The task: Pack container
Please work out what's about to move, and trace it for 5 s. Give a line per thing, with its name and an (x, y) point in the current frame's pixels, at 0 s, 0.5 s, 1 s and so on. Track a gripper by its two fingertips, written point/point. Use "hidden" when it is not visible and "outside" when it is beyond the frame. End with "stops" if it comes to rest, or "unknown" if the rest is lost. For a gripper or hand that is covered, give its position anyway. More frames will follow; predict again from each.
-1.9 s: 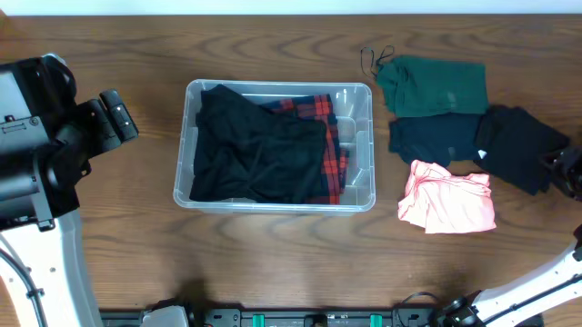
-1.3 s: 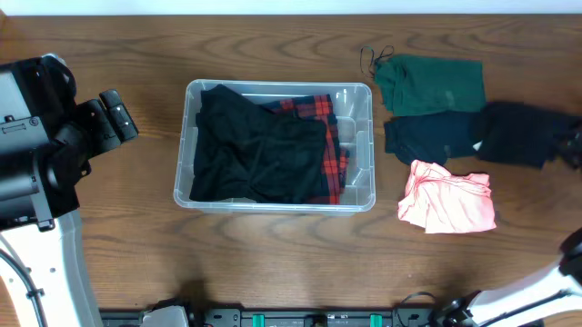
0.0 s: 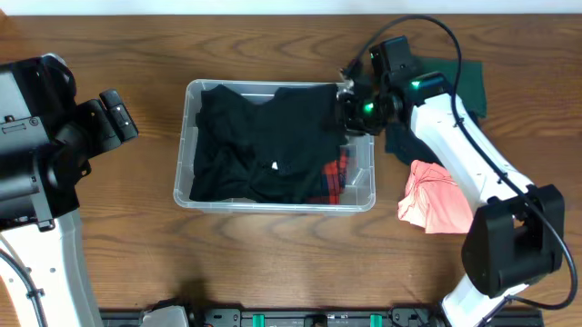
black folded garment with white tag: (298, 127) (322, 133) stops
green drawstring garment: (430, 85) (430, 85) (430, 85) (430, 85) (430, 85) (430, 85) (429, 85) (424, 84) (425, 78) (452, 56) (323, 44)
robot's right gripper: (326, 128)/(326, 128) (342, 132)/(356, 133) (351, 98)/(360, 97) (476, 65)/(506, 80) (519, 71)/(533, 94) (487, 80)/(498, 105) (477, 79)/(493, 103) (472, 85)/(484, 104) (465, 100)/(465, 100) (471, 23)/(471, 23) (344, 15)/(344, 15)

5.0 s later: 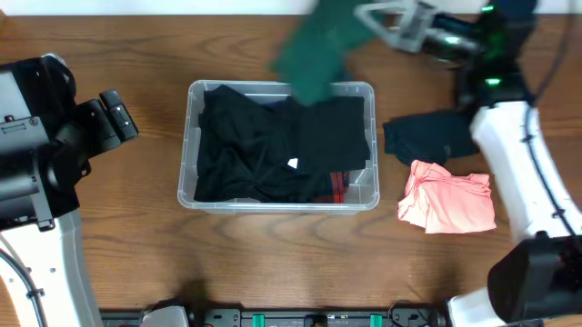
black folded garment with white tag: (326, 132) (326, 132) (326, 132) (326, 132) (326, 132) (326, 132) (326, 132) (326, 132) (336, 127) stops
green drawstring garment: (323, 44) (235, 116) (233, 117) (220, 128) (226, 145) (264, 144) (266, 142) (264, 144) (275, 141) stops
robot's right gripper: (344, 15)/(344, 15) (236, 74)/(236, 74) (265, 87)/(265, 87) (209, 109)/(209, 109) (260, 109)/(260, 109) (306, 101)/(309, 100) (298, 90)/(306, 84) (250, 143)/(253, 140) (272, 135)/(279, 129) (291, 91)/(299, 84) (288, 113)/(298, 108)

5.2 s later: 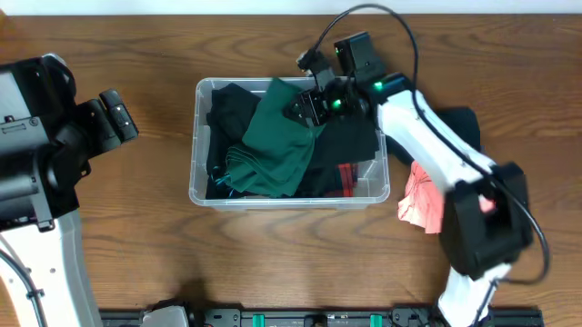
navy folded garment: (433, 135) (433, 135) (433, 135) (433, 135) (433, 135) (431, 135) (413, 105) (384, 53) (298, 64) (238, 130) (252, 131)
robot's right gripper: (282, 108)/(298, 99) (255, 163)/(266, 145) (249, 161)/(262, 140) (386, 49)/(419, 46) (489, 89)/(517, 104) (460, 125)/(484, 138) (452, 132)/(453, 133) (464, 24)/(466, 24) (305, 53)/(306, 53) (274, 122)/(275, 122) (280, 112)/(297, 112)

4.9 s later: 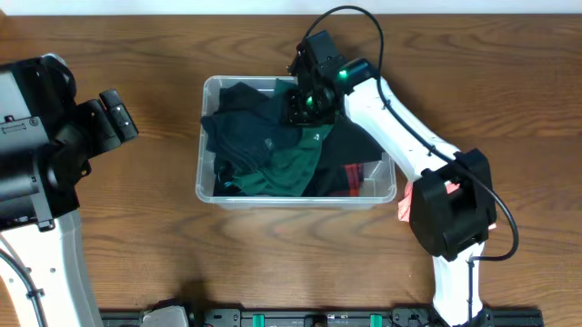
pink garment: (447, 199) (447, 199) (447, 199) (447, 199) (447, 199) (447, 199) (447, 199) (435, 195) (474, 98) (402, 66) (332, 100)
robot's right gripper: (282, 118)/(292, 118) (280, 79)/(287, 78) (232, 142)/(234, 140) (237, 136)/(254, 127) (420, 48)/(450, 54) (519, 132)/(545, 156) (474, 182)/(503, 203) (465, 201)/(465, 201) (510, 102)/(510, 102) (385, 65)/(385, 65) (297, 98)/(297, 98)

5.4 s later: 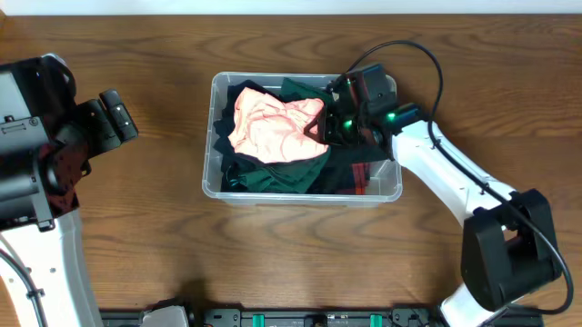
robot's right gripper: (307, 132)/(316, 134) (320, 83)/(329, 82) (260, 117)/(264, 116) (257, 130)/(267, 128) (291, 109)/(328, 82) (393, 90)/(452, 73) (464, 106)/(535, 95) (448, 181)/(510, 174) (429, 193)/(483, 190) (421, 195)/(471, 191) (413, 198)/(461, 192)

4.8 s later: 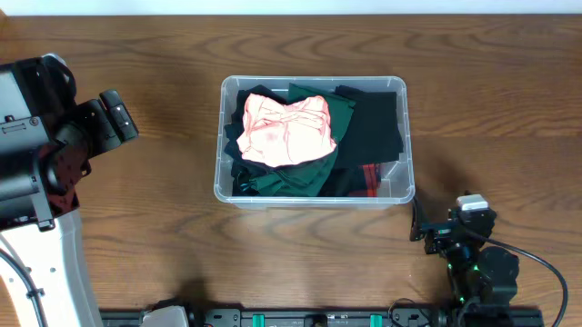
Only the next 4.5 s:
robot's left gripper: (59, 134)/(119, 109) (59, 134)/(119, 109) (58, 135)/(119, 110) (97, 129)/(158, 120) (148, 179)/(200, 180) (168, 196)/(216, 200) stops

